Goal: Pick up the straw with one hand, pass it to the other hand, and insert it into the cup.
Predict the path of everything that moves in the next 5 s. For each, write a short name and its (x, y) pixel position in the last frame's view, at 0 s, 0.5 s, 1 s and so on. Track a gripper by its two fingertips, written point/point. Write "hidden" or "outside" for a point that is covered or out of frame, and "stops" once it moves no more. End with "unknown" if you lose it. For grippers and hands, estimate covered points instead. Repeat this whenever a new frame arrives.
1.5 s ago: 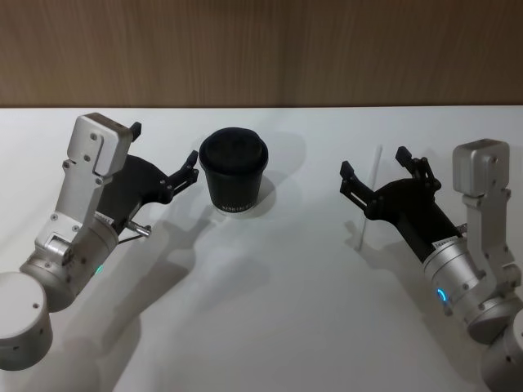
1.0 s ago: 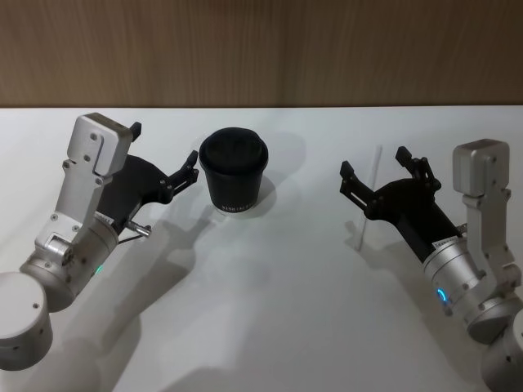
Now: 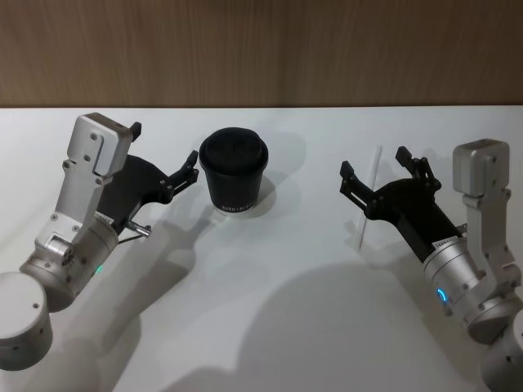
robot's right gripper: (346, 165)/(401, 150) (355, 158)/(412, 142) (350, 163)/(407, 148) (342, 177)/(398, 165) (341, 191)/(396, 179) (343, 200)/(396, 188) (346, 205)/(397, 193) (346, 211)/(396, 201) (346, 217)/(395, 208) (346, 221)/(395, 212) (351, 221)/(386, 214)

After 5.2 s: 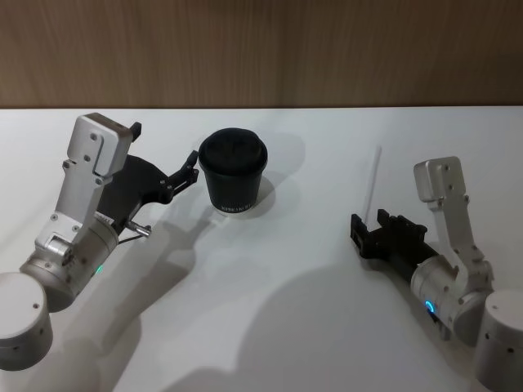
white straw: (369, 197) (354, 192) (351, 161) (353, 117) (355, 71) (351, 22) (338, 10) (320, 11) (313, 12) stops
robot's left gripper: (139, 125)/(193, 154) (139, 125)/(193, 154) (139, 125)/(193, 154) (139, 125)/(193, 154) (139, 125)/(193, 154) (139, 125)/(193, 154) (139, 125)/(193, 154) (139, 125)/(193, 154) (147, 119)/(201, 148) (169, 105)/(220, 137) (198, 79)/(243, 113)
robot's right gripper: (355, 220)/(380, 215) (365, 220)/(369, 220) (368, 212)/(370, 211) (374, 173)/(376, 173) (378, 116)/(380, 115) (369, 60)/(372, 59) (349, 26)/(350, 25) (331, 30)/(332, 29) (327, 34)/(328, 33) stops

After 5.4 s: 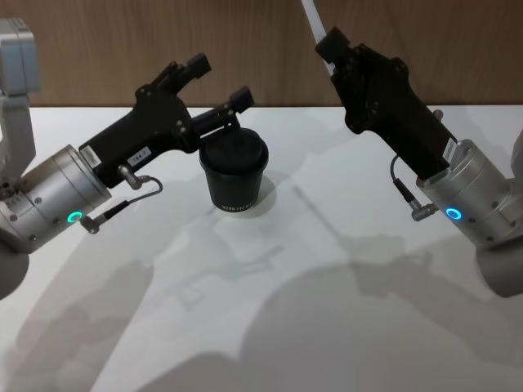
robot's left gripper: (207, 57)/(248, 91) (215, 38)/(250, 66) (227, 21)/(254, 45) (244, 4)/(265, 29) (274, 0)/(295, 25) outside/(313, 10) outside outside outside outside outside

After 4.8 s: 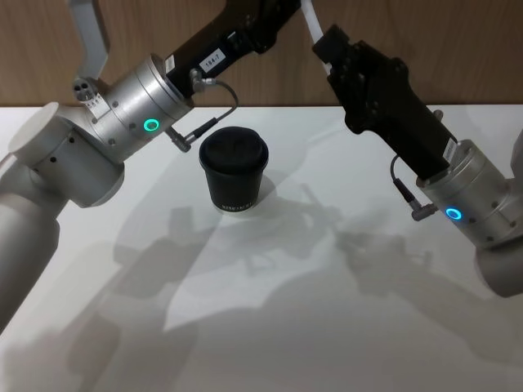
white straw: (309, 12) (300, 16) (276, 28) (260, 36) (244, 44) (229, 51) (222, 54) (219, 56) (220, 60) (221, 65) (224, 67)
robot's left gripper: outside outside outside (269, 32)/(271, 33) (252, 48)/(254, 49) (237, 53)/(238, 54) (230, 57)/(232, 58) (226, 61)/(228, 62) (227, 65)/(228, 66) (228, 69)/(229, 70) (230, 78)/(231, 79)
robot's right gripper: (323, 36)/(327, 32) (311, 41)/(332, 20) (304, 50)/(339, 14) stops

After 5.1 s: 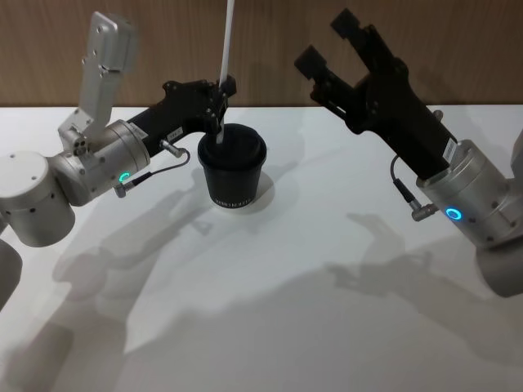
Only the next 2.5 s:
white straw: (225, 67) (217, 117) (215, 119) stops
robot's left gripper: (231, 80)/(232, 81) (230, 85)/(243, 94) (209, 83)/(242, 103) (191, 110)/(231, 135) (185, 151)/(225, 178) (176, 171)/(216, 200)
robot's right gripper: (304, 51)/(340, 14) (304, 51)/(340, 14) (304, 51)/(340, 14) (304, 51)/(340, 14) (307, 68)/(345, 27) (307, 91)/(347, 49)

